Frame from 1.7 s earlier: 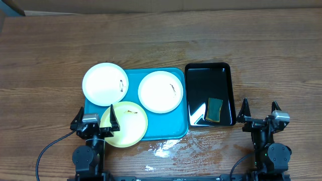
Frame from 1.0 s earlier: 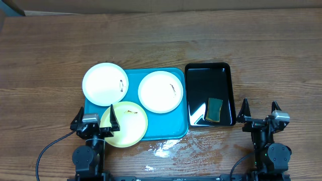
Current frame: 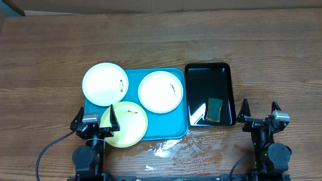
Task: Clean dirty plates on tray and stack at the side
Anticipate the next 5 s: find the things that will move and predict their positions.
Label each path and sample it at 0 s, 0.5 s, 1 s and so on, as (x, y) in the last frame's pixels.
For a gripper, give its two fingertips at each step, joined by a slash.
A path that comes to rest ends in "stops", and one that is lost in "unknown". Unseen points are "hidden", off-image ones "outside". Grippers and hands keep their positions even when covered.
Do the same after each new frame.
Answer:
robot's left gripper: (83, 108)/(110, 105) (83, 108)/(110, 105) (83, 108)/(111, 105) (82, 105)/(110, 104) (84, 94)/(114, 99) (104, 81)/(127, 79) (127, 87)/(139, 85) (135, 91)/(142, 91) (138, 93)/(141, 92) stops
robot's right gripper: (245, 100)/(272, 103) (246, 102)/(274, 104) (239, 88)/(267, 91) (225, 87)/(240, 91) (215, 94)/(234, 99) (212, 103)/(230, 108) (211, 105)/(228, 109) (211, 105)/(228, 109) (210, 105)/(229, 108) (212, 104)/(229, 107) (206, 110)/(222, 111)

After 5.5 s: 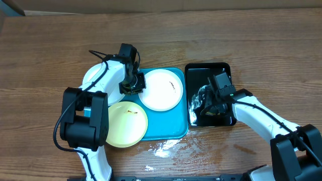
green and yellow sponge: (210, 105) (210, 103) (211, 101) (210, 100) (208, 100) (209, 101) (209, 101) (209, 101) (209, 99) (209, 93) (208, 90)
robot's right gripper: (210, 103)/(218, 103) (203, 95)/(221, 95) (205, 95)/(221, 95) (205, 105)/(219, 105) (203, 104)/(219, 104) (204, 100)/(216, 99) (206, 99)/(216, 100) (206, 99)/(220, 100) (208, 101)/(217, 102) (212, 90)/(213, 90) (213, 92)/(213, 92)

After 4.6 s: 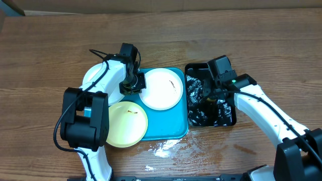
green and yellow sponge: (209, 92) (208, 90) (206, 88) (177, 81) hidden hidden hidden hidden hidden (172, 88) (169, 88)
robot's right gripper: (213, 91)/(213, 91) (213, 93)/(213, 93) (207, 87)/(207, 87) (177, 77)/(177, 77) (164, 72)/(165, 72) (163, 71)/(163, 71) (167, 72)/(168, 72) (170, 76)/(170, 76) (173, 80)/(173, 80) (175, 86)/(175, 86) (169, 94)/(169, 94)

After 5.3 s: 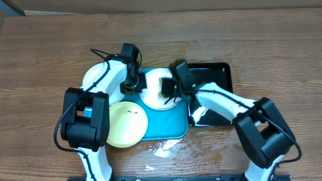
white plate: (162, 89) (161, 89) (160, 87) (157, 80) (156, 75) (166, 64) (186, 54) (209, 45) (208, 40) (180, 40) (148, 41)
green and yellow sponge: (166, 87) (188, 72) (208, 95) (209, 99) stops
robot's left gripper: (141, 91)/(141, 91) (141, 91)/(141, 91) (139, 89)/(139, 89) (136, 81)/(136, 81) (135, 77)/(135, 77) (138, 64)/(138, 64) (170, 52)/(170, 52) (190, 41)/(190, 41) (187, 39)/(187, 39) (180, 50)/(180, 50) (140, 46)/(140, 46)
robot's right gripper: (164, 89)/(165, 89) (192, 75)/(193, 75) (211, 98)/(211, 98) (206, 100)/(218, 101) (205, 102)/(225, 103) (212, 96)/(231, 102) (215, 100)/(234, 107) (215, 101)/(235, 108) (215, 101)/(235, 108) (209, 102)/(229, 107) (204, 97)/(220, 99)

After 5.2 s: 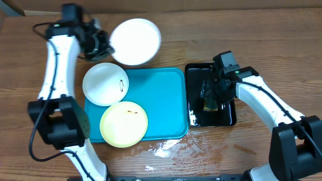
white plate: (135, 42) (78, 55) (57, 74) (60, 84) stops
robot's left gripper: (114, 50)/(114, 50) (55, 69)/(56, 69) (40, 91)/(40, 91) (41, 97)/(53, 83) (79, 80)/(90, 73) (99, 89)/(111, 84) (114, 114)/(129, 111) (109, 137)/(124, 130) (113, 138)/(125, 132) (125, 127)/(137, 122) (90, 118)/(110, 110)

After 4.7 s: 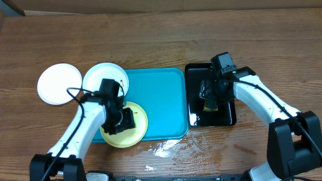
yellow-green plate: (124, 124) (128, 122) (131, 120) (136, 117) (140, 113) (142, 110) (145, 107) (148, 105) (148, 105) (151, 108) (152, 110)
robot's left gripper: (122, 130)/(134, 126) (88, 125)/(107, 115) (102, 133)/(119, 123) (117, 119)/(134, 111) (122, 120)/(130, 116) (120, 130)/(124, 128) (125, 119)/(126, 118) (126, 113)/(134, 112) (128, 118)/(133, 116) (129, 119)/(131, 119) (125, 108)/(133, 109)

